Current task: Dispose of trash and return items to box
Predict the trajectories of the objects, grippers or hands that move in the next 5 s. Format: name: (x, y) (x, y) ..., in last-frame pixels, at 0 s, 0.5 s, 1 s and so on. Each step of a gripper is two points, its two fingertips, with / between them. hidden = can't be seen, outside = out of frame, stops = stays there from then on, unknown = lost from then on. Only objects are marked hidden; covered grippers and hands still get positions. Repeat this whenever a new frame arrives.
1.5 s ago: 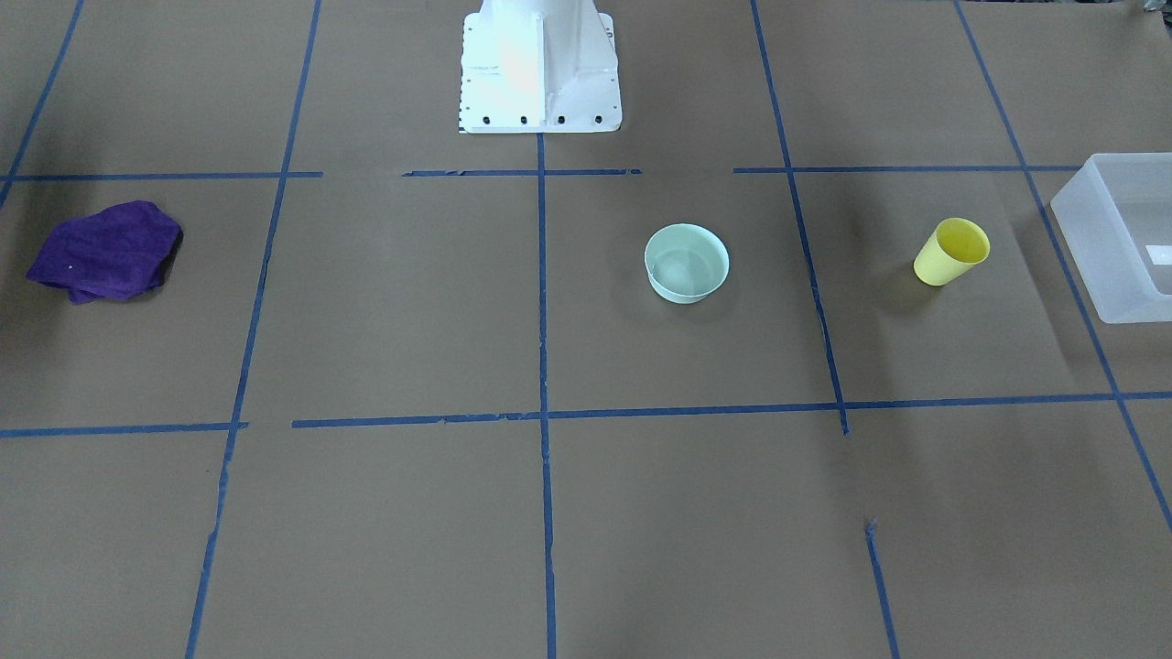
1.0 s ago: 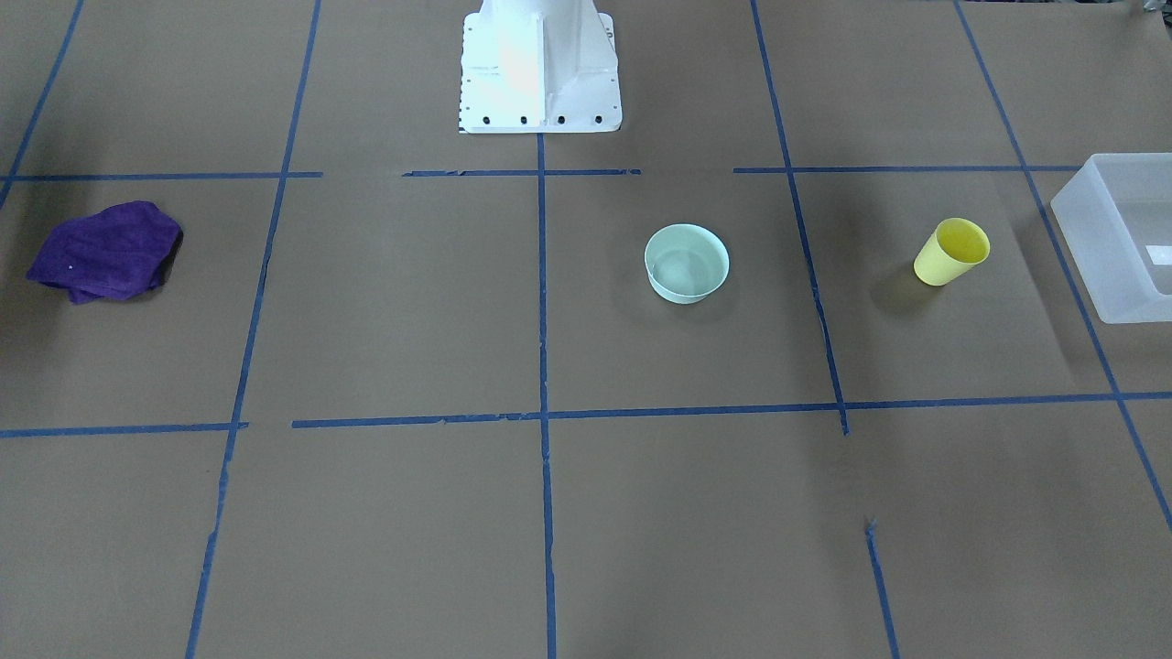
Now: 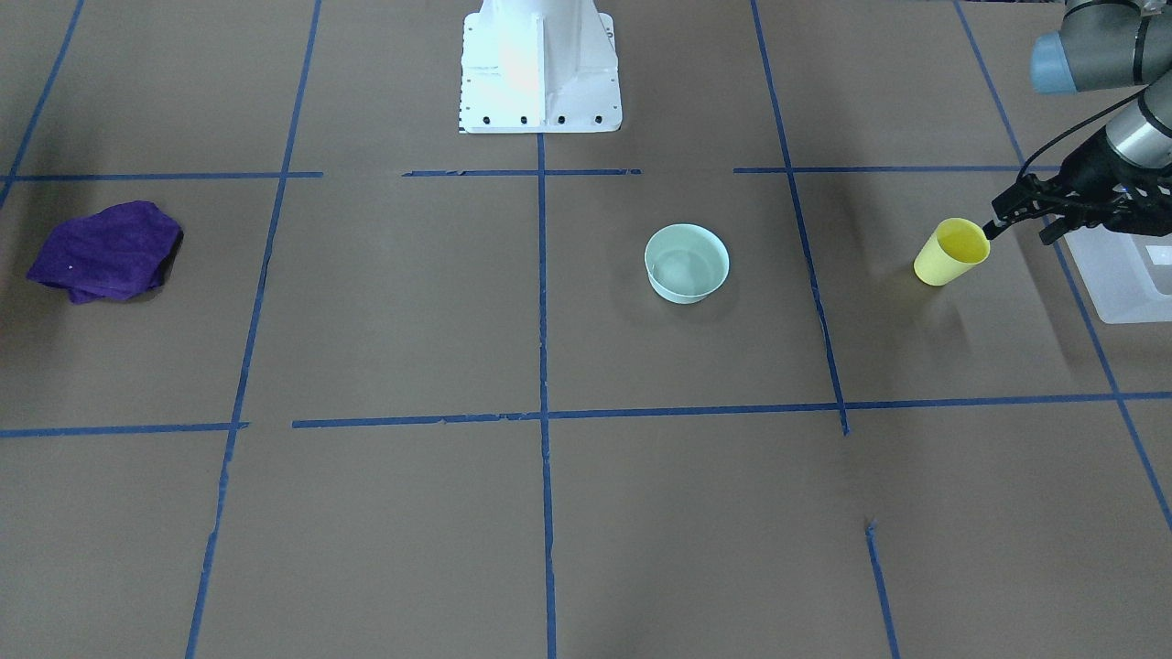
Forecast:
yellow cup: (950, 251) (947, 250) (945, 249) (952, 246) (968, 239) (984, 232) (1060, 235) (1145, 243) hidden hidden hidden
purple cloth: (108, 251) (108, 251) (108, 251) (108, 251) (108, 251) (108, 251) (108, 251) (108, 247) (106, 239) (105, 230) (49, 222)
robot's left gripper: (1039, 241)/(986, 235) (1013, 246)/(962, 243) (974, 255)/(957, 253) (950, 241)/(949, 240) (950, 219)/(948, 219) (973, 226)/(971, 226) (1082, 243)/(1080, 243) outside outside outside outside
robot's right gripper: outside outside outside outside outside (33, 242)/outside (82, 239)/(22, 239) (105, 240)/(49, 240) (107, 241)/(87, 241) (103, 225)/(99, 225) (24, 191)/(19, 191)

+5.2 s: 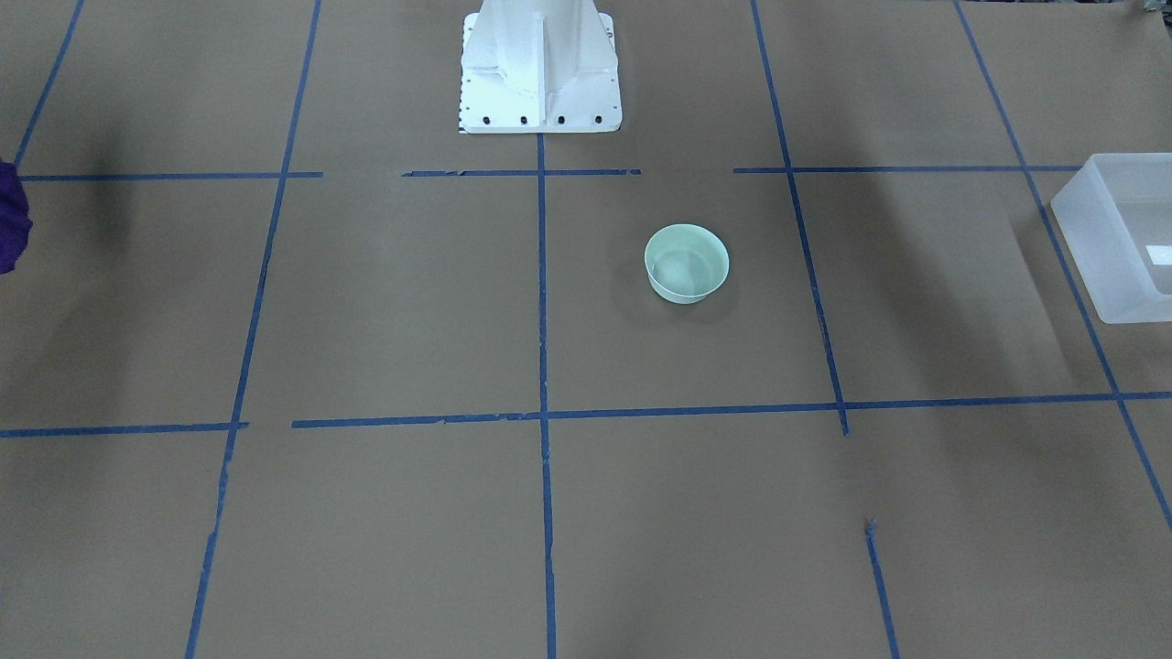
robot's left gripper: outside outside outside outside/(1164, 237) outside outside (1107, 217)/(1030, 203) (942, 196)/(878, 184) (819, 206)/(762, 201) (762, 233)/(707, 235) (743, 249)/(695, 253)

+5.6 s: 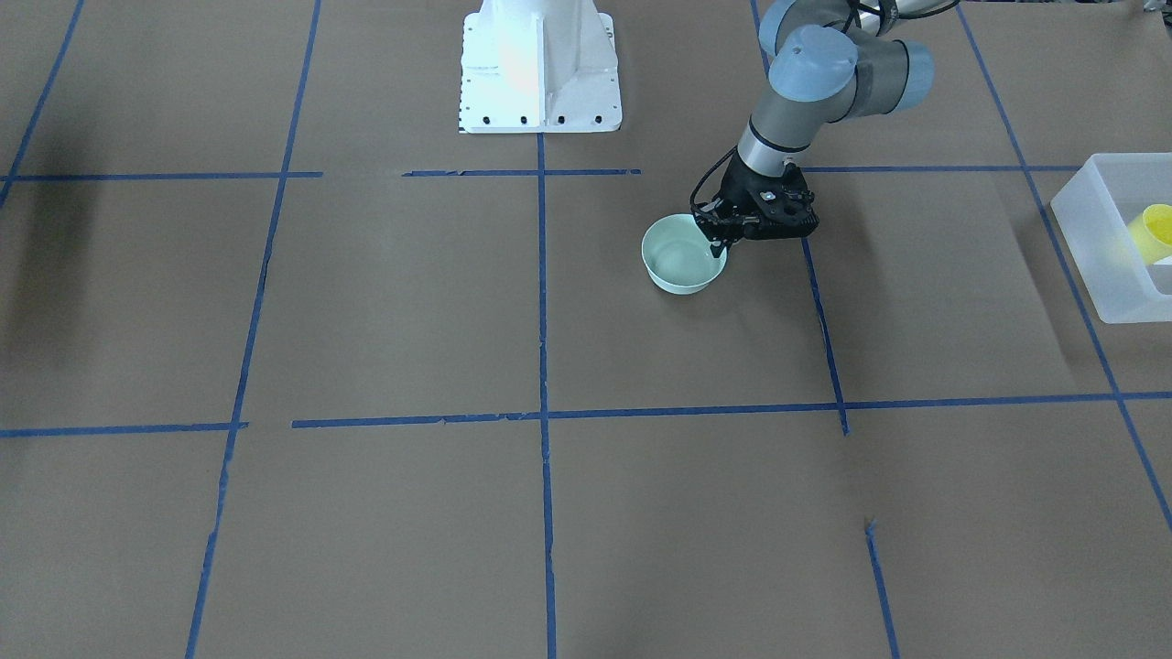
pale green bowl: (683, 254) (783, 267) (887, 281) (1055, 312) hidden hidden hidden hidden hidden hidden hidden
robot's left gripper: (718, 254)/(716, 254) (781, 253)/(779, 253) (931, 283)/(928, 283) (1111, 317)/(1108, 317) outside outside outside outside outside outside outside

